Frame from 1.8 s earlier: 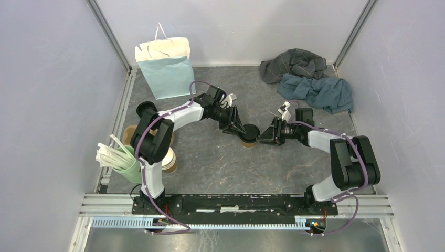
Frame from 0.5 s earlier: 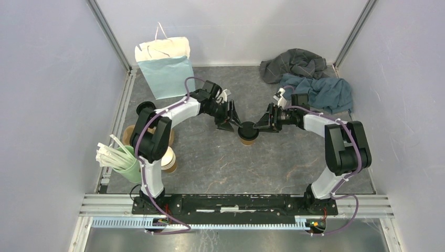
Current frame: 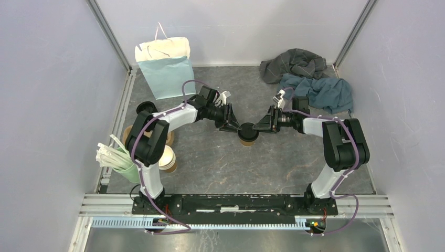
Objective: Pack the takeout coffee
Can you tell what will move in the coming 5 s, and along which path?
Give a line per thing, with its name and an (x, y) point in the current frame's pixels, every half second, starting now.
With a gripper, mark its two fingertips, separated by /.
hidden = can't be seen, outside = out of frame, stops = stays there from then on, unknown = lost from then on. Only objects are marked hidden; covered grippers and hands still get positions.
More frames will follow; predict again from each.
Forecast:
robot's left gripper: (236, 133)/(241, 131) (232, 140)/(242, 135) (235, 133)/(244, 128) (238, 136)/(243, 133) (235, 139)/(239, 137) (233, 138)/(239, 134) (223, 131)/(236, 126) (223, 131)/(232, 127) (231, 138)/(236, 136) (233, 139)/(238, 136) (236, 141)/(239, 140)
robot's right gripper: (254, 128)/(258, 131) (251, 122)/(258, 126) (255, 131)/(262, 135) (254, 137)/(257, 139) (254, 139)/(256, 142) (253, 135)/(258, 138) (255, 125)/(268, 124) (248, 127)/(262, 121) (248, 131)/(260, 128) (248, 134)/(259, 131) (252, 137)/(259, 138)

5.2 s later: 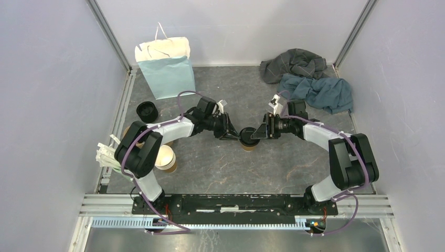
brown coffee cup with black lid: (249, 139) (252, 139) (253, 139) (253, 139) (254, 138) (272, 132) (301, 125) (300, 127) (293, 126) stops
robot's left gripper: (237, 142)/(239, 140) (235, 138)/(242, 136) (227, 138)/(236, 134) (219, 138)/(230, 135) (217, 140)/(228, 137) (216, 142)/(226, 139) (212, 143)/(225, 139) (212, 143)/(225, 140) (212, 142)/(225, 139) (211, 139)/(226, 135) (191, 123)/(209, 117)
robot's right gripper: (253, 138)/(258, 138) (256, 136)/(266, 136) (251, 131)/(265, 126) (248, 138)/(262, 128) (248, 140)/(261, 130) (260, 130)/(275, 123) (297, 118)/(316, 119) (297, 120)/(317, 121) (295, 116)/(315, 116) (272, 115)/(291, 110) (255, 132)/(271, 123)

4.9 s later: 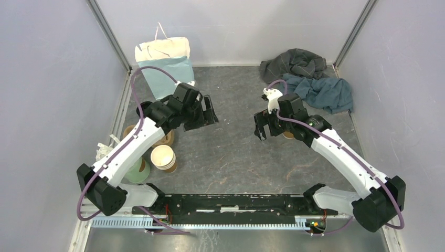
brown cardboard cup carrier: (149, 136) (149, 136) (149, 136) (151, 136) (152, 136) (151, 136) (150, 136) (147, 134) (141, 126) (183, 101) (202, 100)
robot's left gripper: (199, 126)/(217, 121) (162, 128)/(177, 120) (165, 134)/(179, 127) (169, 135)/(180, 130) (171, 134)/(177, 131) (171, 133)/(175, 131) (165, 128)/(168, 127) (156, 122)/(159, 121) (146, 113)/(148, 112) (173, 86)/(174, 85) (178, 89)/(177, 88)
robot's right gripper: (255, 133)/(271, 124) (244, 119)/(260, 110) (256, 112)/(271, 106) (254, 116)/(269, 109) (254, 117)/(268, 111) (253, 118)/(268, 111) (252, 118)/(267, 112) (247, 122)/(261, 114) (247, 122)/(261, 113) (244, 127)/(257, 116) (240, 143)/(246, 123)

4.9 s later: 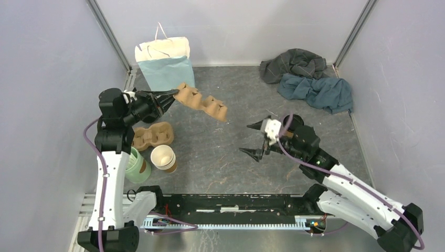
brown cardboard cup carrier: (201, 102) (203, 95) (204, 91) (204, 90) (206, 89) (221, 85) (273, 67) (294, 72) (298, 75) (297, 82) (289, 91)
light blue paper bag: (165, 68) (165, 68) (165, 68) (165, 68) (165, 68) (165, 68) (165, 68) (165, 68) (166, 68) (184, 83) (202, 99)
robot's left gripper: (179, 92)/(178, 91) (178, 85)/(177, 84) (178, 82)/(177, 80) (178, 82)/(177, 80) (178, 81)/(177, 80) (184, 99)/(173, 75) (157, 91)/(165, 72) (155, 68)/(163, 51) (161, 48)/(162, 41) (183, 44)/(183, 44) (212, 77)/(212, 77)
robot's right gripper: (239, 148)/(246, 127) (233, 123)/(240, 108) (231, 114)/(237, 104) (228, 108)/(232, 101) (228, 104)/(229, 102) (236, 105)/(236, 105) (286, 94)/(286, 94) (306, 98)/(306, 98) (311, 101)/(311, 101) (312, 105)/(312, 105) (301, 114)/(301, 114)

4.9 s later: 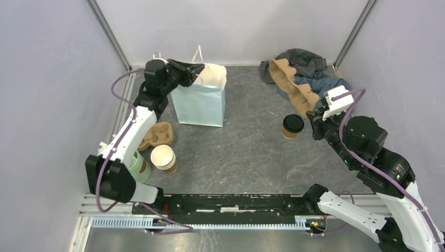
brown cardboard cup carrier: (294, 87) (273, 101) (258, 108) (245, 101) (221, 104) (217, 114) (223, 103) (220, 108) (216, 110) (213, 110) (214, 114)
light blue paper bag: (199, 95) (210, 112) (217, 124) (216, 124) (216, 124) (216, 124) (216, 124) (216, 124) (216, 123) (214, 122) (213, 121)
robot's left gripper: (204, 66)/(204, 65) (220, 99)/(220, 99) (226, 112)/(227, 112) (214, 122)/(215, 120) (209, 130)/(210, 129) (208, 135)/(208, 135) (207, 137)/(207, 137) stops
robot's right gripper: (306, 111)/(306, 111) (288, 117)/(288, 117) (279, 133)/(279, 133) (273, 123)/(273, 123) (244, 124)/(244, 124) (237, 126)/(237, 126) (241, 112)/(241, 112) (237, 115)/(237, 115) (231, 113)/(231, 113) (226, 112)/(226, 112) (227, 115)/(227, 115)

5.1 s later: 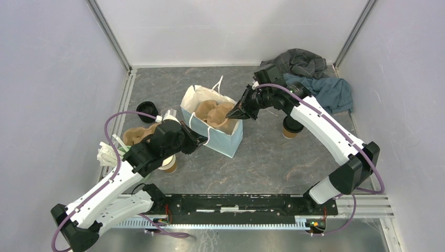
brown cardboard cup carrier: (215, 115) (214, 113) (216, 123) (218, 129) (218, 129) (218, 123) (220, 107) (224, 115) (229, 134) stops
light blue paper bag: (213, 121) (213, 120) (214, 121) (215, 121) (214, 121) (215, 114) (218, 97) (223, 106) (230, 126) stops
robot's left gripper: (207, 138)/(207, 138) (207, 138)/(207, 138) (208, 138)/(208, 138) (207, 139)/(207, 139) (205, 137)/(205, 137) (202, 126)/(202, 126) (201, 82)/(201, 82) (200, 102)/(206, 98) (186, 116)/(204, 105) (187, 92)/(207, 83) (203, 104)/(220, 97)
robot's right gripper: (227, 116)/(227, 116) (226, 113)/(226, 113) (222, 110)/(234, 120) (232, 99)/(247, 103) (226, 108)/(238, 95) (225, 95)/(225, 95) (235, 70)/(235, 70) (239, 91)/(247, 87) (247, 104)/(267, 95) (252, 127)/(271, 122) (242, 124)/(258, 125)

